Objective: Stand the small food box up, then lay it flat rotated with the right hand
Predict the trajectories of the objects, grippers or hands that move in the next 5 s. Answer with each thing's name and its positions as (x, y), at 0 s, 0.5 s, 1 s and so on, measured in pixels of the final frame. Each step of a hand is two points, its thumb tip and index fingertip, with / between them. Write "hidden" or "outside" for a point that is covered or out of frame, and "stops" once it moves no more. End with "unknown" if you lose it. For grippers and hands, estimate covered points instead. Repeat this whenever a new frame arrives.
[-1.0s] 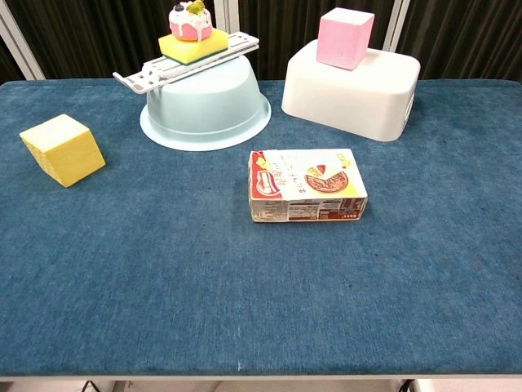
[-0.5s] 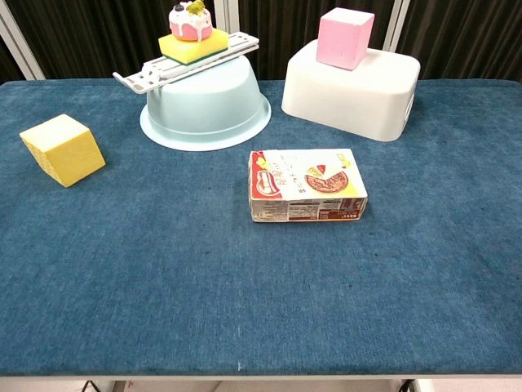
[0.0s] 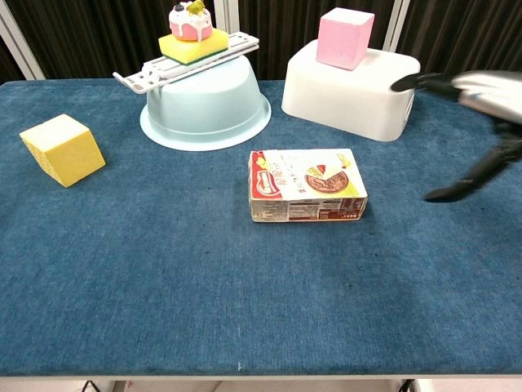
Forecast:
small printed biscuit box: (308, 186) (308, 186) (307, 183) (306, 159) (318, 122) (336, 147) (344, 157) (345, 158) (345, 158) (345, 158) (334, 148)
right robot hand: (425, 198)/(391, 87) (281, 220)/(260, 136) (276, 213)/(258, 136) (275, 180)/(271, 109) (295, 123)/(310, 55) (330, 147)/(342, 84) (356, 169)/(357, 79) (393, 160)/(376, 46) (393, 158)/(359, 57) (360, 167)/(327, 91) (332, 147)/(312, 96)

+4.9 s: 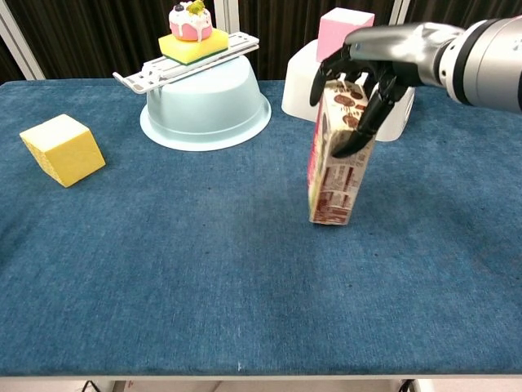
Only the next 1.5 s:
small printed biscuit box: (338, 154) (304, 111) (301, 151) (310, 184)
right robot hand: (334, 154)/(312, 104) (323, 97)/(317, 49) (326, 143)/(323, 89) (363, 173)/(353, 87)

